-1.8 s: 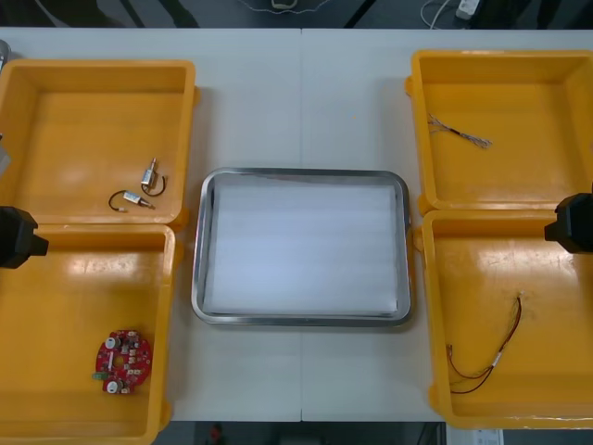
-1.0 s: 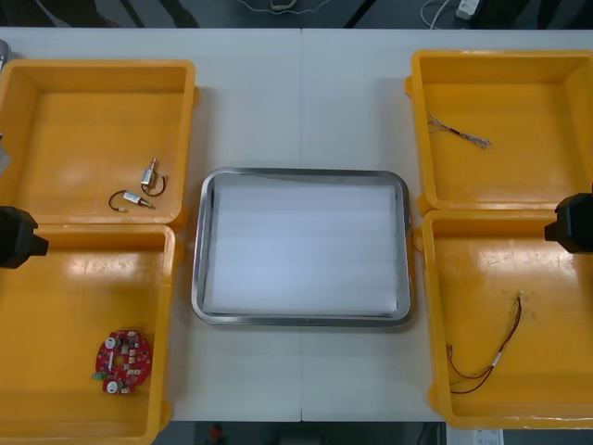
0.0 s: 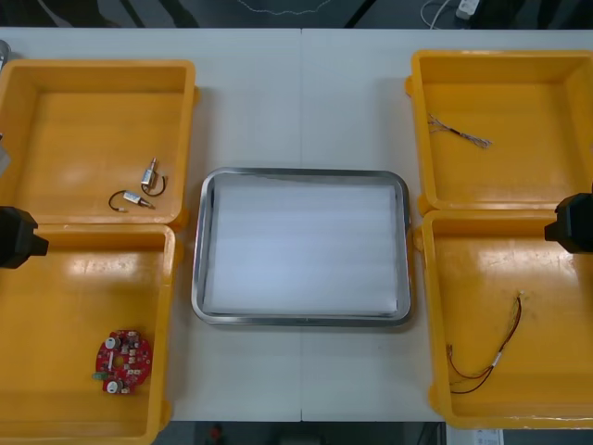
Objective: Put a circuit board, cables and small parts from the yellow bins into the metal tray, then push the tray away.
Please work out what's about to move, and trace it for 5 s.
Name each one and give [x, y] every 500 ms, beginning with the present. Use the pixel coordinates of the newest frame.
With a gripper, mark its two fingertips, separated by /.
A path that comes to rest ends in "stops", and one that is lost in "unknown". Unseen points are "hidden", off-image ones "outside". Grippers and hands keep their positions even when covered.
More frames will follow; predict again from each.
robot's left gripper: [41, 250]/[5, 249] [41, 250]/[4, 249] [41, 250]/[4, 249] [41, 258]/[4, 257] [53, 275]/[18, 275] [97, 297]/[67, 295] [117, 317]/[89, 315] [120, 335]/[92, 334] [125, 340]/[98, 338] [123, 345]/[99, 344] [118, 344]/[110, 344]
robot's right gripper: [548, 235]/[585, 237] [548, 235]/[585, 237] [548, 235]/[585, 237] [548, 235]/[585, 237] [547, 234]/[584, 235] [538, 260]/[576, 264] [524, 293]/[560, 304] [517, 326]/[551, 343] [507, 316]/[538, 335] [491, 328]/[520, 346] [475, 333]/[501, 355]

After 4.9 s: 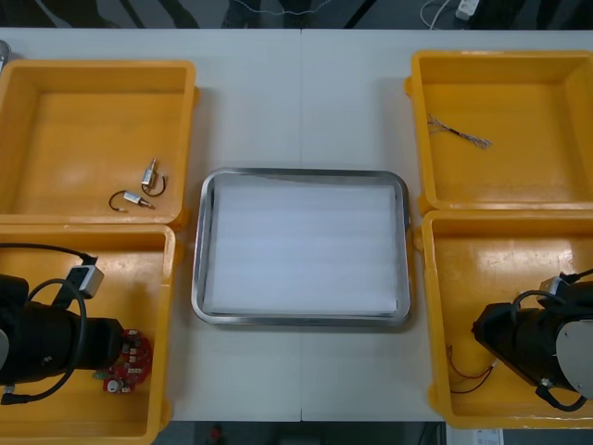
red circuit board: [124, 361] [109, 361] [118, 330] [135, 291] [151, 253] [181, 251] [214, 259] [248, 266] [255, 268] stops
long red, black and yellow cable: [487, 354] [487, 354] [486, 353] [485, 352] [483, 351] [504, 330] [531, 304] [557, 278] [554, 265] [543, 256] [532, 247]
robot's left gripper: [118, 344]/[110, 344] [107, 347]/[98, 347] [77, 315]/[68, 314] [86, 260]/[76, 257] [145, 232]/[136, 228] [213, 218]/[204, 215] [253, 237]/[244, 236] [256, 251]/[247, 249] [265, 254]/[237, 249] [259, 239]/[229, 237] [196, 188]/[163, 194]
robot's right gripper: [477, 332]/[502, 353] [477, 340]/[503, 362] [472, 345]/[497, 367] [468, 344]/[492, 367] [480, 355]/[480, 356] [506, 354]/[507, 354] [546, 318]/[546, 319] [571, 290]/[572, 290] [577, 251]/[578, 251] [559, 252]/[560, 252] [555, 248]/[556, 248]

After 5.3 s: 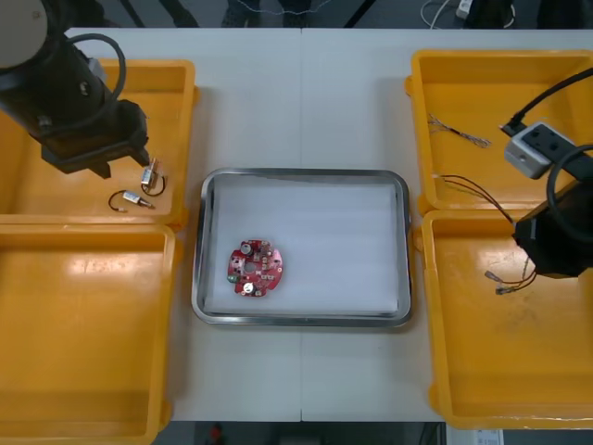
long red, black and yellow cable: [502, 237] [437, 240] [377, 243] [359, 252] [344, 261] [340, 264] stops
robot's left gripper: [145, 165]/[112, 176] [114, 143]/[84, 161] [106, 150]/[82, 171] [122, 167]/[98, 187] [138, 174]/[116, 193] [141, 183]/[118, 201] [142, 181]/[120, 199] [142, 185]/[119, 203] [144, 193]/[122, 211] [138, 199]/[132, 204] [134, 192]/[128, 197]
robot's right gripper: [518, 238]/[519, 238] [440, 217]/[441, 216] [401, 239]/[401, 238] [376, 245]/[376, 244] [357, 261]/[357, 260] [349, 266]/[350, 261] [357, 282]/[359, 252] [366, 268]/[371, 237] [373, 202]/[387, 170] [435, 154]/[460, 127] [490, 137]/[519, 116]

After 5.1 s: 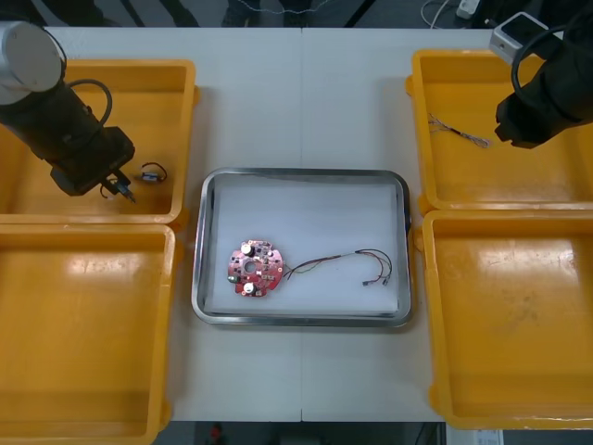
short grey wire bundle: [459, 133] [459, 133] [459, 133] [459, 133] [459, 133] [459, 133] [459, 131] [459, 129] [459, 126] [460, 116] [461, 95]
small metal solenoid with black wire: [120, 189] [118, 169] [161, 171] [210, 194] [232, 207] [238, 211] stops
robot's left gripper: [127, 187]/[121, 193] [127, 161]/[118, 165] [172, 158]/[162, 160] [229, 189]/[220, 190] [250, 207]/[241, 207] [252, 211]/[243, 211] [262, 211]/[234, 212] [244, 196]/[214, 199] [197, 145]/[166, 159] [128, 125]/[102, 147] [127, 132]/[109, 155]
robot's right gripper: [501, 136]/[532, 116] [528, 135]/[560, 121] [535, 135]/[563, 120] [491, 129]/[514, 114] [474, 134]/[493, 117] [466, 134]/[484, 118] [452, 147]/[471, 132] [454, 145]/[466, 135] [458, 141]/[459, 140] [480, 118]/[480, 118] [497, 105]/[497, 105]

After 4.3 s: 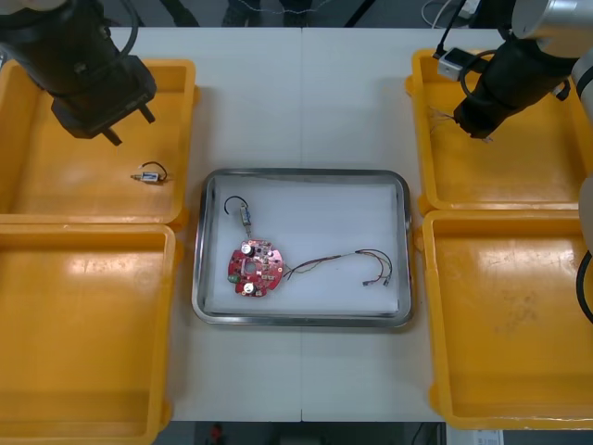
short grey wire bundle: [460, 124] [461, 104] [462, 83] [446, 88] [404, 131] [362, 174] [336, 202] [336, 210] stops
small metal solenoid with black wire: [150, 175] [150, 175] [150, 175] [150, 175] [151, 175] [151, 174] [150, 170] [146, 159] [142, 147] [137, 135] [137, 135]
robot's left gripper: [149, 123]/[121, 143] [126, 127]/[106, 150] [136, 140]/[119, 163] [162, 157]/[145, 179] [169, 161]/[152, 182] [167, 171]/[151, 192] [161, 178]/[156, 184] [155, 162]/[150, 168] [141, 144]/[133, 150] [147, 137]/[139, 143] [147, 137]/[138, 143]
robot's right gripper: [464, 130]/[464, 130] [491, 108]/[491, 108] [501, 72]/[501, 72] [460, 81]/[461, 81] [399, 133]/[400, 133] [360, 173]/[360, 173] [351, 197]/[351, 196] [351, 207]/[351, 207] [352, 225]/[351, 200] [363, 230]/[362, 203] [380, 193]/[382, 162]

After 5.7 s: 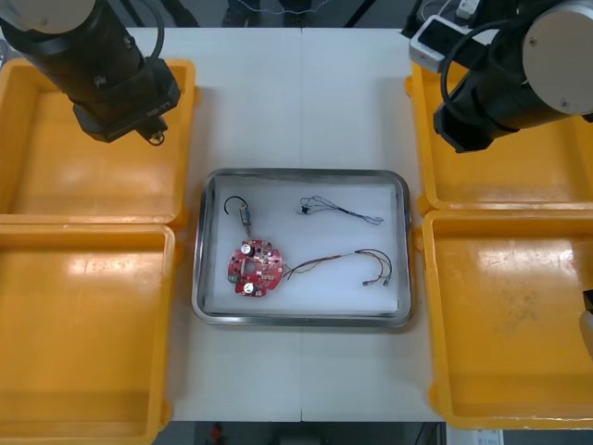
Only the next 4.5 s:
small metal solenoid with black wire: [150, 131] [199, 161] [247, 191] [260, 202] [265, 209] stops
robot's left gripper: [161, 131]/[152, 136] [216, 160]/[207, 164] [264, 193]/[256, 196] [275, 210]/[267, 212] [282, 215]/[263, 220] [286, 210]/[258, 217] [266, 179]/[235, 189] [198, 132]/[163, 141] [129, 159]/[93, 167] [70, 191]/[33, 197]
robot's right gripper: [442, 131]/[464, 104] [503, 140]/[533, 126] [562, 177]/outside [579, 212]/outside [571, 226]/outside [568, 238]/outside [568, 239]/outside [556, 240]/[590, 236] [497, 220]/[524, 207] [449, 215]/[472, 195]

